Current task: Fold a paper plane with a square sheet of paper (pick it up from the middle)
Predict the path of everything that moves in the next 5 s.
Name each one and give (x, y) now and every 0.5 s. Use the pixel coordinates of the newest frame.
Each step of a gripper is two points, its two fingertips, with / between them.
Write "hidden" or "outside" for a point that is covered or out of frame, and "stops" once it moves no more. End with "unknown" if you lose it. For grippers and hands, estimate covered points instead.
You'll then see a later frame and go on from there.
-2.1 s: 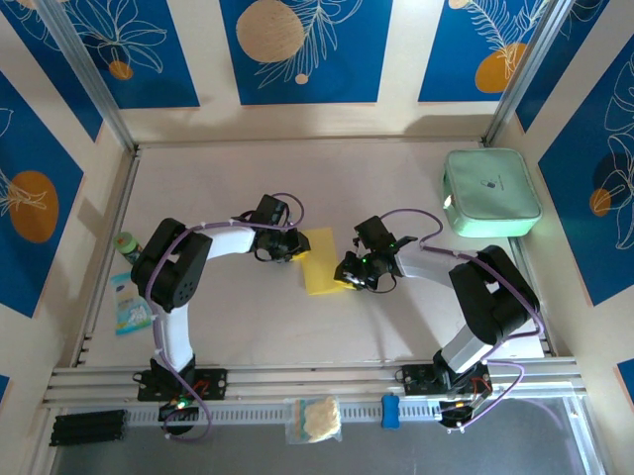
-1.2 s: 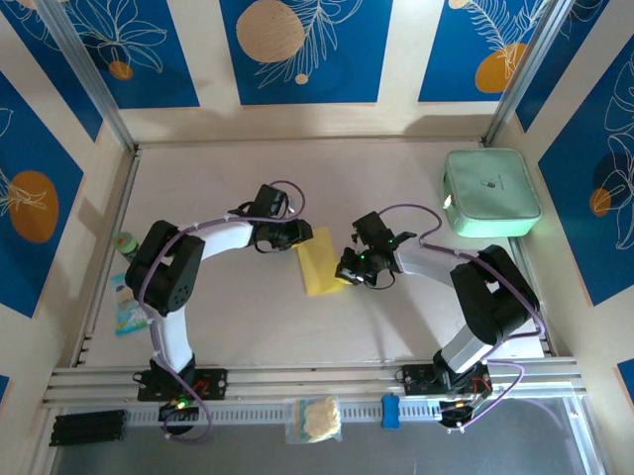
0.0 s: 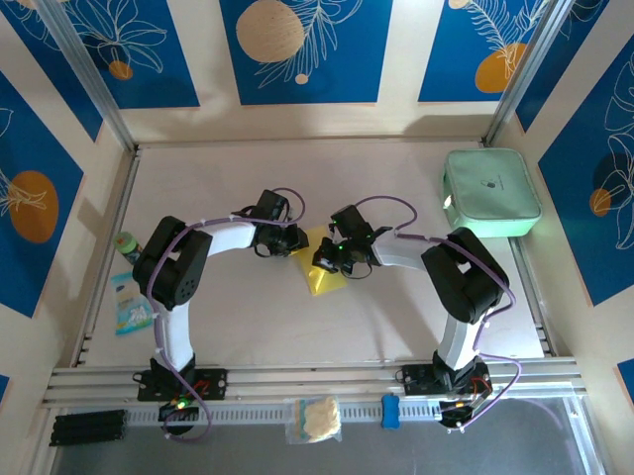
robot's left gripper: (301, 249)/(306, 246) (301, 249)/(306, 246) (301, 249)/(306, 246) (301, 249)/(306, 246) (301, 249)/(306, 246) (301, 249)/(306, 247) (300, 249)/(306, 246) (282, 230)/(291, 225) (291, 245)/(295, 241) (307, 264)/(308, 264) (306, 264)/(306, 264)

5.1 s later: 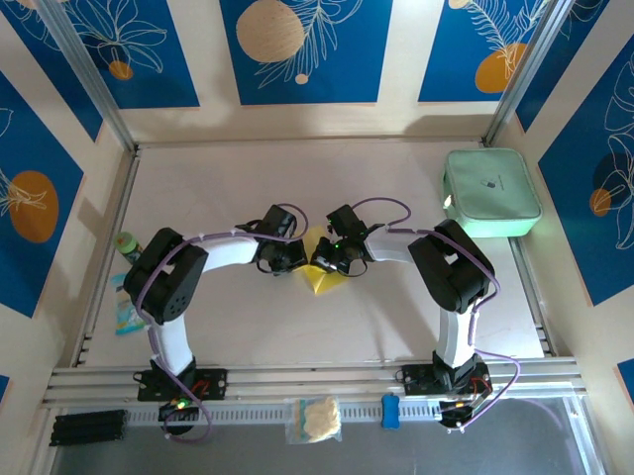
robot's left gripper: (305, 265)/(305, 265) (304, 265)/(305, 265) (305, 263)/(306, 263) (305, 262)/(305, 262) (308, 267)/(309, 266) (313, 279)/(314, 278) (313, 281)/(314, 280) (312, 283)/(313, 283) (294, 299)/(295, 299) (303, 279)/(304, 278) (308, 277)/(308, 277)

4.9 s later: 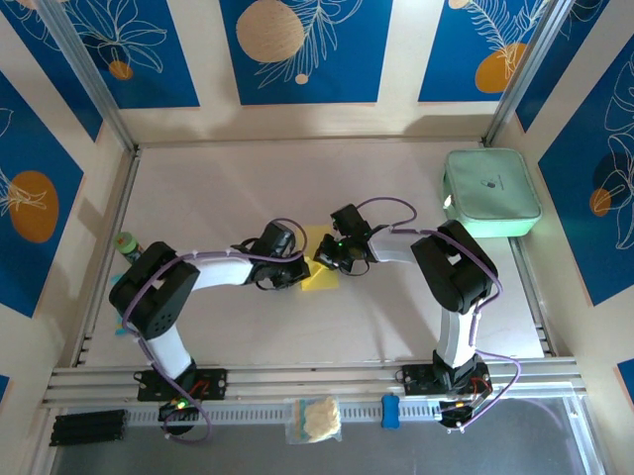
robot's left gripper: (308, 276)/(309, 276) (310, 277)/(310, 277) (311, 277)/(311, 277) (310, 278)/(311, 277) (309, 277)/(309, 277) (307, 278)/(308, 278) (306, 280)/(306, 280) (318, 270)/(319, 269) (317, 278)/(318, 278) (305, 287)/(308, 287) (304, 261)/(309, 260)
robot's right gripper: (319, 262)/(319, 262) (323, 263)/(323, 263) (322, 270)/(322, 270) (319, 271)/(320, 271) (326, 262)/(326, 262) (347, 242)/(347, 242) (329, 258)/(329, 258) (329, 258)/(329, 258) (327, 257)/(327, 257) (325, 257)/(325, 257) (325, 252)/(327, 254)

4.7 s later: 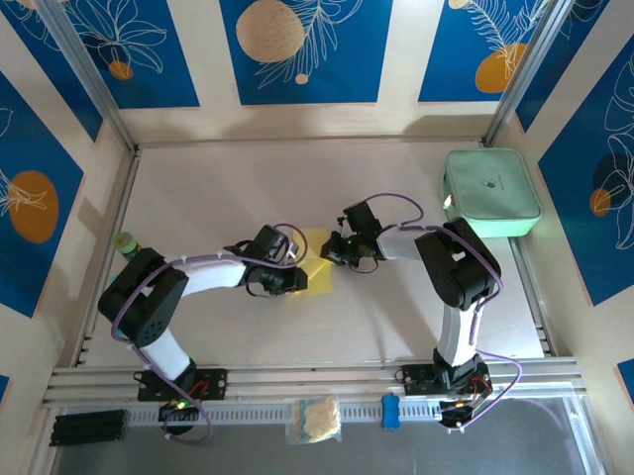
yellow folded paper: (313, 261) (313, 260) (314, 260) (314, 259) (314, 259) (314, 258) (310, 238) (306, 220) (303, 213) (302, 211) (296, 216)
robot's left gripper: (299, 287)/(306, 286) (304, 262)/(308, 261) (299, 264)/(301, 263) (301, 263)/(303, 262) (301, 262)/(303, 262) (299, 262)/(302, 261) (278, 242)/(292, 233) (286, 242)/(301, 229) (298, 233)/(304, 226) (301, 228)/(302, 227) (290, 225)/(290, 225)
robot's right gripper: (324, 256)/(324, 256) (324, 244)/(332, 250) (325, 261)/(334, 268) (319, 262)/(326, 267) (317, 262)/(323, 266) (314, 263)/(317, 265) (314, 246)/(314, 246) (310, 221)/(311, 221) (311, 218)/(311, 218) (312, 217)/(315, 221) (345, 217)/(358, 229)

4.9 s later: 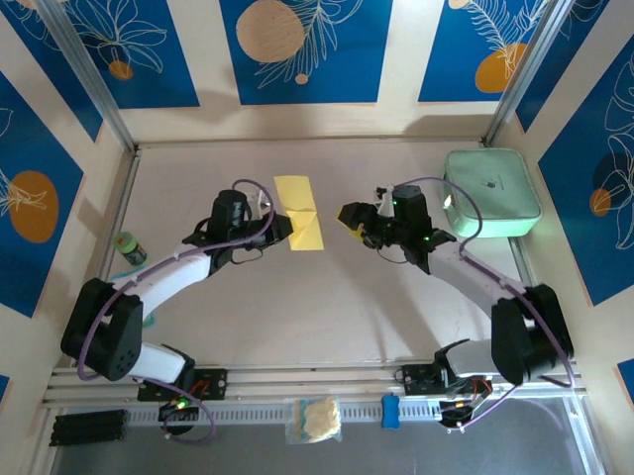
yellow folded paper: (299, 213) (284, 229) (274, 242) (281, 244) (287, 250) (294, 257) (300, 264) stops
robot's left gripper: (296, 227)/(296, 227) (271, 228)/(271, 228) (276, 252)/(284, 255) (263, 239)/(288, 235) (218, 249)/(246, 235) (219, 248)/(245, 233) (231, 253)/(254, 238) (254, 264)/(275, 250) (272, 278)/(288, 267) (277, 284)/(287, 277) (280, 269)/(289, 264)
robot's right gripper: (338, 216)/(349, 228) (363, 226)/(383, 239) (381, 228)/(401, 242) (346, 239)/(368, 250) (276, 244)/(298, 248) (273, 251)/(294, 254) (295, 274)/(314, 270) (298, 252)/(312, 255) (303, 265)/(314, 267) stops

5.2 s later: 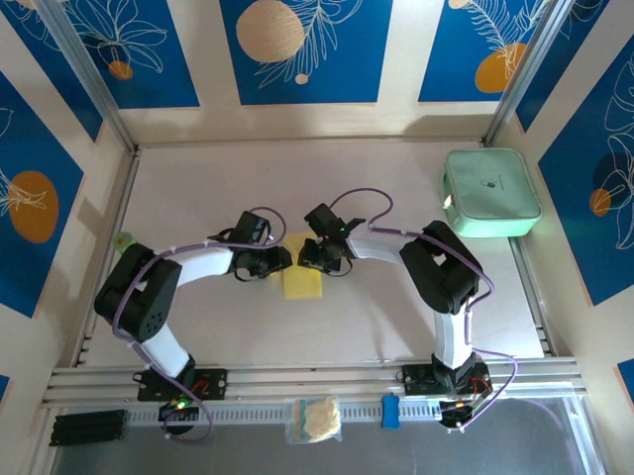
robot's right gripper: (305, 265)/(314, 267) (305, 265)/(314, 267) (306, 264)/(314, 267) (306, 264)/(315, 267) (306, 263)/(315, 266) (308, 252)/(327, 253) (301, 285)/(317, 269) (298, 291)/(310, 271) (301, 280)/(306, 270) (300, 279)/(305, 271) (302, 282)/(303, 281)

